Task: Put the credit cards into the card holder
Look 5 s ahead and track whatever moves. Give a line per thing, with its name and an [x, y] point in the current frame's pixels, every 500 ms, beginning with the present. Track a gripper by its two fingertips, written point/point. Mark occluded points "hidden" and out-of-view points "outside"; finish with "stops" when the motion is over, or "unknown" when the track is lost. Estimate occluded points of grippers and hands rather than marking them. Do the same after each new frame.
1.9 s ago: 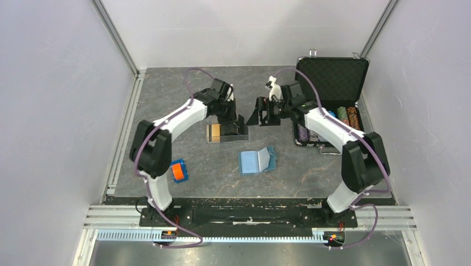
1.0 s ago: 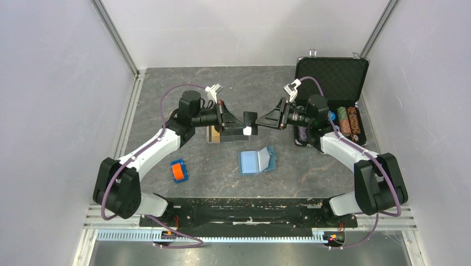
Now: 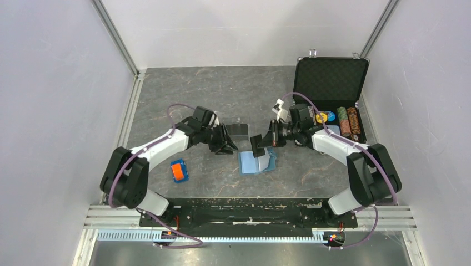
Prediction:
black credit card: [257, 146] [259, 152] [261, 159] [262, 159] [261, 157] [260, 157] [260, 158] [260, 159] [259, 159] [257, 161] [256, 162]
robot's left gripper: [234, 152]/[238, 150] [234, 164]/[236, 163] [236, 167]/[238, 167] [235, 167]/[239, 165] [230, 162]/[235, 161] [236, 166]/[238, 165] stops
robot's right gripper: [258, 146]/[258, 146] [263, 161]/[263, 161] [263, 161]/[263, 161] [263, 159]/[263, 159] [262, 157]/[262, 157] [261, 156]/[261, 156] [261, 158]/[261, 158] [262, 158]/[262, 158] [260, 159]/[260, 159] [258, 161]/[258, 161] [256, 163]/[257, 163]

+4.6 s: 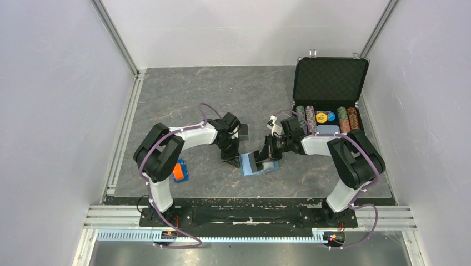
robot's left gripper: [240, 167]/[240, 167] [240, 167]/[240, 167] [242, 167]/[242, 167] [242, 167]/[242, 167] [242, 167]/[242, 167] [242, 165]/[242, 165] [243, 162]/[243, 162] [241, 160]/[244, 160] [245, 154]/[250, 154] [250, 157]/[255, 156] [251, 160]/[256, 159]
robot's right gripper: [256, 161]/[256, 161] [256, 163]/[259, 163] [252, 163]/[260, 163] [250, 163]/[255, 164] [248, 164]/[257, 164] [248, 165]/[261, 164] [255, 166]/[260, 165] [252, 166]/[265, 164] stops

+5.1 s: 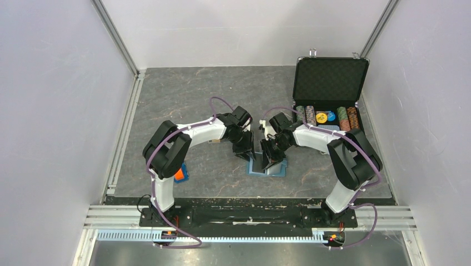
robot's left gripper: [250, 160]/[255, 159] [249, 160]/[253, 159] [252, 162]/[256, 161] [253, 162]/[257, 162] [250, 162]/[256, 161] [256, 162]/[259, 161] [257, 161]/[257, 161] [247, 159]/[249, 159] [258, 160]/[263, 160] [265, 163]/[272, 162] [269, 168]/[276, 167]
robot's right gripper: [263, 168]/[265, 167] [263, 168]/[264, 168] [263, 168]/[264, 168] [263, 169]/[264, 169] [263, 169]/[264, 169] [263, 169]/[264, 169] [261, 166]/[262, 166] [264, 151]/[266, 151] [268, 151]/[270, 151] [270, 157]/[272, 157] [272, 151]/[274, 151]

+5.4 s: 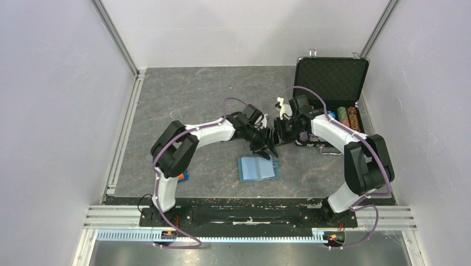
clear plastic card tray: [228, 132] [228, 132] [228, 132] [227, 132] [227, 132] [228, 131] [229, 131] [230, 131] [234, 130] [236, 130] [239, 130]
robot's left gripper: [270, 158]/[277, 156] [240, 122]/[246, 117] [227, 132]/[234, 129] [229, 133]/[230, 133] [229, 134]/[229, 134] [230, 134]/[230, 134] [231, 134]/[231, 134] [231, 134]/[231, 134] [233, 133]/[233, 133] stops
robot's right gripper: [271, 145]/[273, 145] [258, 125]/[261, 125] [247, 121]/[253, 121] [238, 125]/[244, 125] [235, 126]/[241, 125] [237, 127]/[243, 126] [238, 130]/[243, 129] [238, 130]/[244, 128] [243, 129]/[250, 128] [241, 131]/[247, 130] [242, 132]/[246, 133]

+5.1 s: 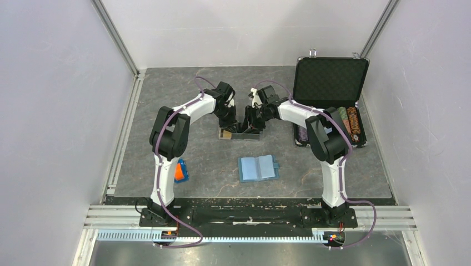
robot's left gripper: [237, 133]/[237, 133] [238, 133]/[238, 133] [238, 133]/[238, 133] [238, 133]/[238, 133] [239, 133]/[239, 133] [240, 133]/[240, 133] [241, 133]/[241, 133] [241, 132]/[241, 132] [237, 121]/[238, 120] [231, 122]/[233, 121] [237, 132]/[241, 131]
robot's right gripper: [242, 132]/[246, 133] [248, 127]/[255, 127] [246, 129]/[252, 129] [246, 128]/[250, 129] [245, 125]/[249, 127] [246, 127]/[249, 128] [245, 128]/[246, 128] [245, 127]/[245, 127] [237, 130]/[237, 130] [236, 129]/[238, 130] [243, 123]/[249, 124]

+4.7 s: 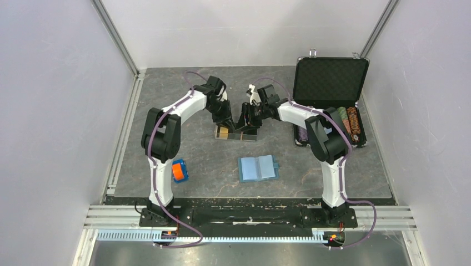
robot's left gripper: [231, 128]/[234, 127] [241, 134]/[245, 133] [247, 133]/[248, 133] [247, 134]/[247, 134] [246, 134]/[246, 134] [247, 132]/[247, 132] [252, 129]/[253, 129] [250, 130]/[250, 130] [238, 135]/[246, 134] [240, 139]/[247, 138] [248, 137]/[248, 137]
robot's right gripper: [237, 128]/[242, 129] [255, 122]/[262, 123] [255, 133]/[259, 134] [255, 133]/[259, 134] [255, 133]/[258, 134] [255, 134]/[258, 134] [255, 135]/[257, 136] stops

